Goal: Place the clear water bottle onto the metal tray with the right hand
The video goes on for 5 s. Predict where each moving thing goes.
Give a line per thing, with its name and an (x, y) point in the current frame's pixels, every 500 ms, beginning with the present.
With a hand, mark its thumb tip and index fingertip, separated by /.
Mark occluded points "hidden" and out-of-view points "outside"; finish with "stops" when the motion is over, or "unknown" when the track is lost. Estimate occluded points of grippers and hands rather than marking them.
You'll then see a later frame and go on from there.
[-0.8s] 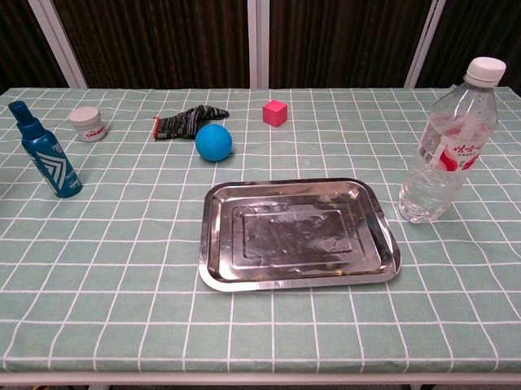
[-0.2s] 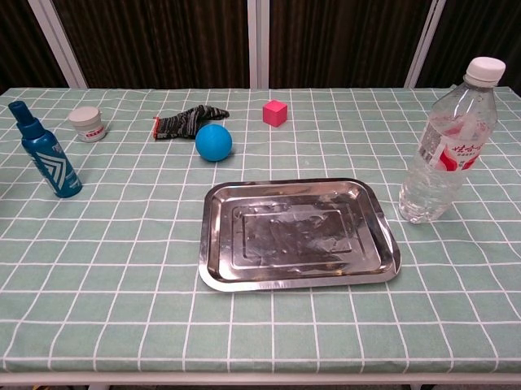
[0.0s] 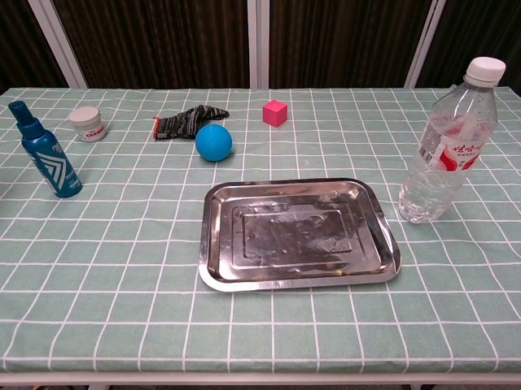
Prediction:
clear water bottle: (449, 147) (449, 147) (442, 141) (442, 94) (446, 34) (440, 61) (410, 82) (401, 76) (440, 81) (372, 107) (320, 150)
right robot hand: outside (468, 163)/(457, 99) (428, 164)/(424, 118) (406, 116)/(407, 84) (407, 52)/(408, 26) (400, 83)/(402, 59) (370, 106)/(371, 79) (359, 99)/(361, 70) (398, 104)/(399, 74) (330, 139)/(332, 105) (284, 187)/(286, 146)

